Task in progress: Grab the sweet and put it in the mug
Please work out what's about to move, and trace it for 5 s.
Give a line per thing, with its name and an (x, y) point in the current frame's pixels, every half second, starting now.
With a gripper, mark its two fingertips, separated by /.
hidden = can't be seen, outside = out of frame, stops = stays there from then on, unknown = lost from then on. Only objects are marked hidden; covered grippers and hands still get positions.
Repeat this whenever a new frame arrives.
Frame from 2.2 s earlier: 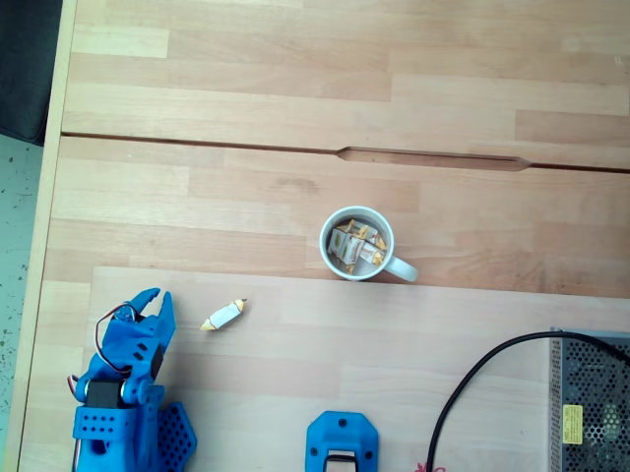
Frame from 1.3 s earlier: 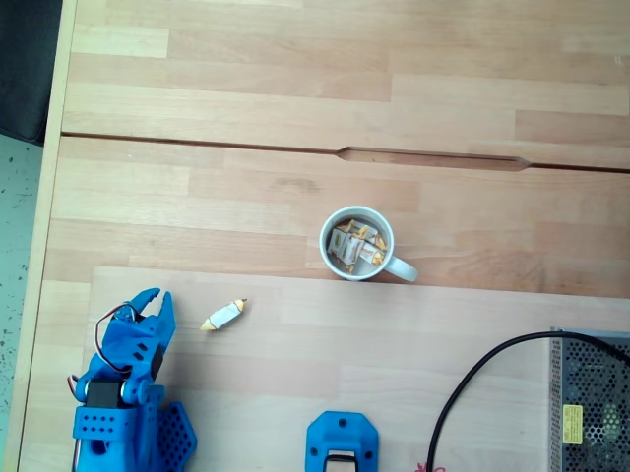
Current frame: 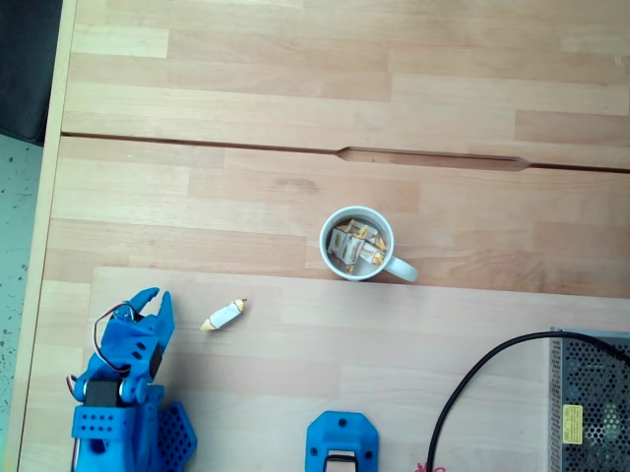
white and gold wrapped sweet: (223, 315) (223, 315) (223, 315) (223, 315) (223, 315) (223, 315) (223, 315) (223, 315) (224, 315) (225, 315) (239, 302)
gripper: (164, 289)/(161, 287) (162, 281)/(157, 279) (162, 308)/(127, 288) (205, 326)/(166, 297) (232, 325)/(198, 294) (236, 324)/(203, 292) (233, 329)/(200, 298) (230, 336)/(198, 304) (239, 323)/(207, 293) (240, 323)/(224, 306) (247, 312)/(241, 306)

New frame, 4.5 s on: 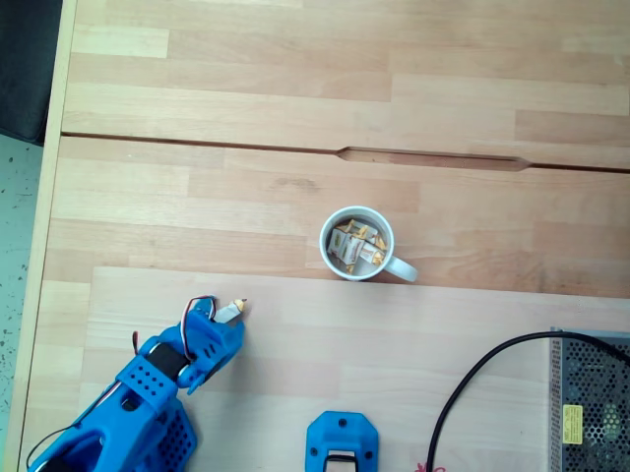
white and gold wrapped sweet: (225, 315) (239, 302) (256, 279) (299, 285) (334, 279) (330, 259) (328, 247) (341, 250) (346, 246) (346, 239) (346, 239)
gripper: (240, 323)/(224, 306) (247, 312)/(241, 306) (264, 264)/(258, 257) (309, 280)/(303, 272) (353, 277)/(349, 268) (336, 240)/(331, 233) (350, 257)/(345, 249) (356, 252)/(352, 244) (364, 246)/(359, 237) (365, 244)/(351, 220) (250, 244)/(246, 241)

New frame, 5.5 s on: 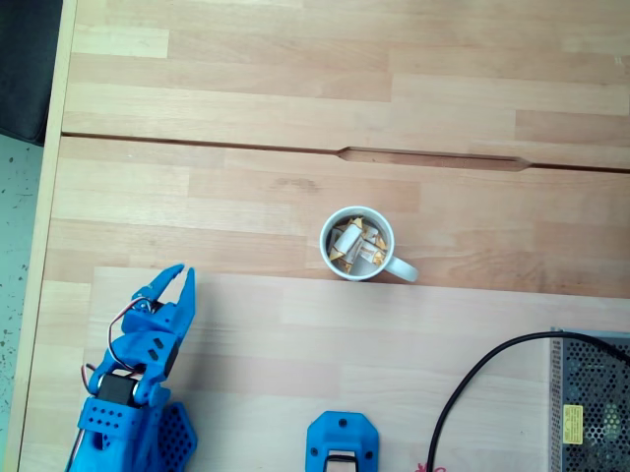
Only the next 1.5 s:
gripper: (191, 267)/(188, 266) (164, 304)/(161, 303) (164, 312)/(161, 311) (164, 312)/(161, 311)

